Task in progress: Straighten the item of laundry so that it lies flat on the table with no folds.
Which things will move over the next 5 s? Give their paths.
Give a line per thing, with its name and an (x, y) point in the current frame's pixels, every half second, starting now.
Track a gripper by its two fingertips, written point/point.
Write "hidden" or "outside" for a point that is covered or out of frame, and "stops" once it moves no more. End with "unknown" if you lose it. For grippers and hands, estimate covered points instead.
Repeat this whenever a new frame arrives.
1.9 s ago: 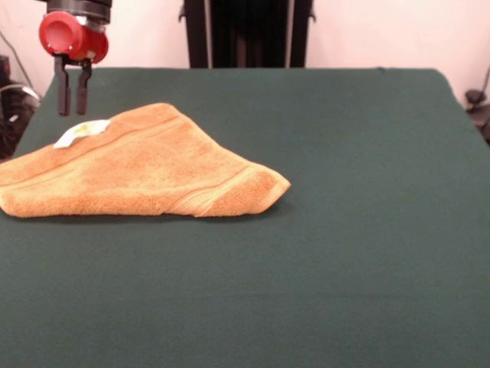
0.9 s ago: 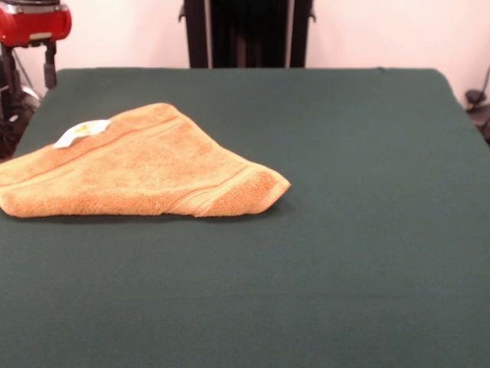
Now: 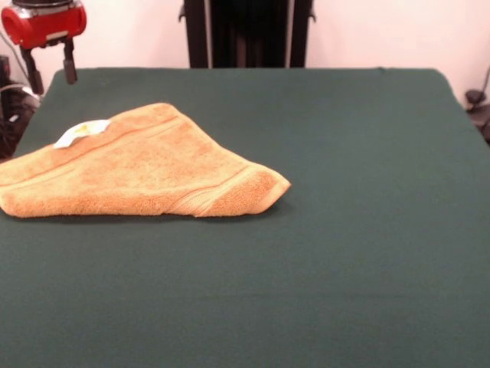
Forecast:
gripper: (72, 79)/(48, 87) (80, 80)/(57, 89) (87, 82)/(64, 90) (102, 85)/(82, 94) (124, 90)/(105, 101) (133, 90)/(116, 101) (140, 91)/(123, 102) (156, 97)/(139, 110) (169, 103)/(153, 116) (181, 109)/(167, 123) (180, 114)/(168, 125)

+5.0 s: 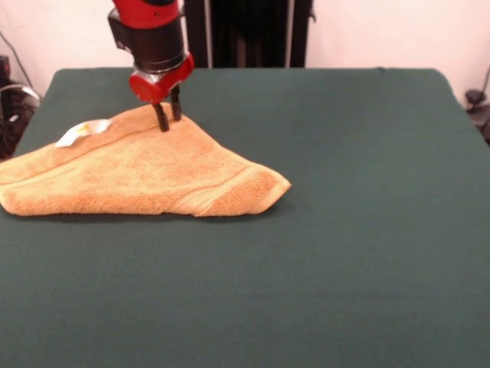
gripper: (180, 114)/(168, 125) (173, 123)/(173, 123) (175, 121)/(169, 125) (179, 117)/(164, 129) (179, 117)/(165, 129) (179, 118)/(165, 129) (179, 118)/(165, 129) (178, 119)/(165, 130) (169, 125)/(169, 125) stops

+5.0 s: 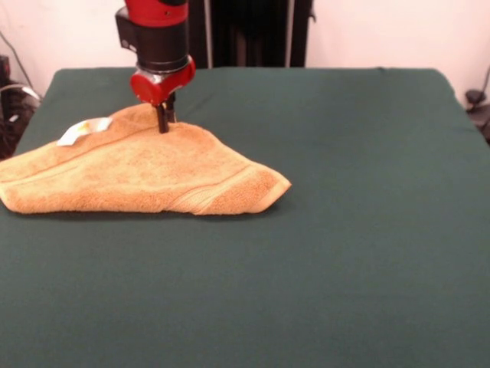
orange towel: (142, 168) (142, 168) (142, 168) (142, 168) (142, 168) (143, 167) (151, 165) (157, 163) (166, 163) (183, 161) (199, 158)
gripper: (170, 125)/(170, 125) (170, 125)/(170, 125) (170, 125)/(170, 125) (170, 126)/(170, 126) (171, 125)/(171, 125) (172, 124)/(172, 124) (185, 117)/(185, 117) (198, 116)/(198, 116) (210, 118)/(210, 118) (243, 119)/(243, 119) (264, 117)/(264, 117)

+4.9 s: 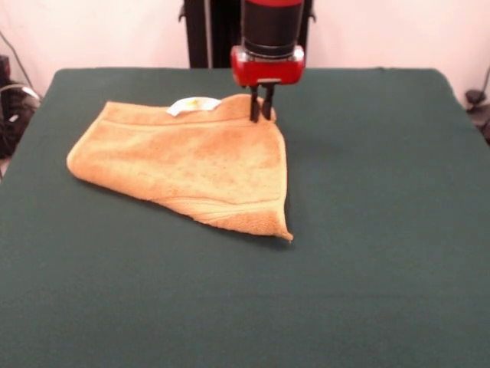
orange towel: (196, 159) (209, 156) (225, 155) (237, 151) (243, 149) (245, 149) (253, 148) (264, 145) (271, 144) stops
gripper: (261, 118)/(261, 118) (280, 114)/(280, 114) (302, 114)/(302, 114) (317, 118)/(317, 118) (330, 119)/(330, 119) (330, 120)/(330, 120) (345, 118)/(345, 118) (371, 105)/(371, 105) (373, 109)/(373, 109) (358, 130)/(358, 130) (352, 139)/(352, 139)

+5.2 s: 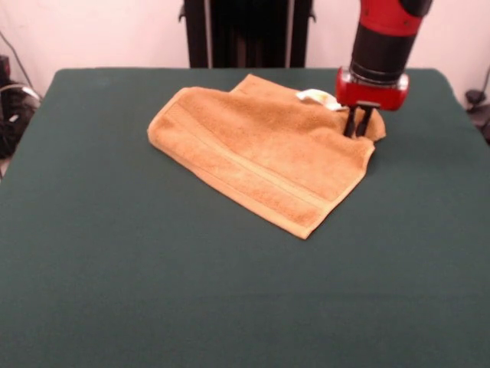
gripper: (352, 140)/(352, 140) (356, 141)/(356, 141) (375, 140)/(375, 140) (380, 141)/(380, 141) (380, 142)/(380, 142) (380, 143)/(380, 143) (380, 143)/(380, 143) (373, 147)/(373, 147) (374, 147)/(374, 147) (376, 147)/(376, 147) (369, 148)/(369, 148)

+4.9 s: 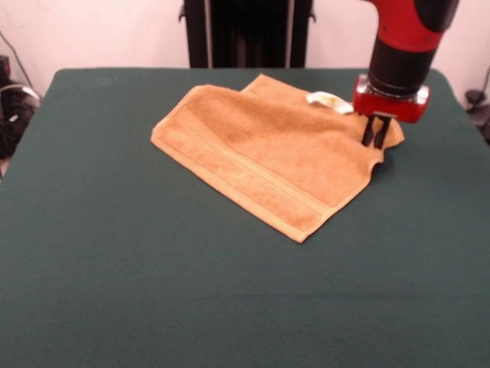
gripper: (371, 148)/(371, 148) (363, 143)/(363, 143) (380, 144)/(352, 138) (385, 137)/(356, 131) (350, 77)/(318, 74) (251, 56)/(222, 50) (215, 86)/(188, 79) (238, 105)/(212, 99) (236, 121)/(210, 116) (230, 138)/(206, 134) (230, 141)/(205, 137)

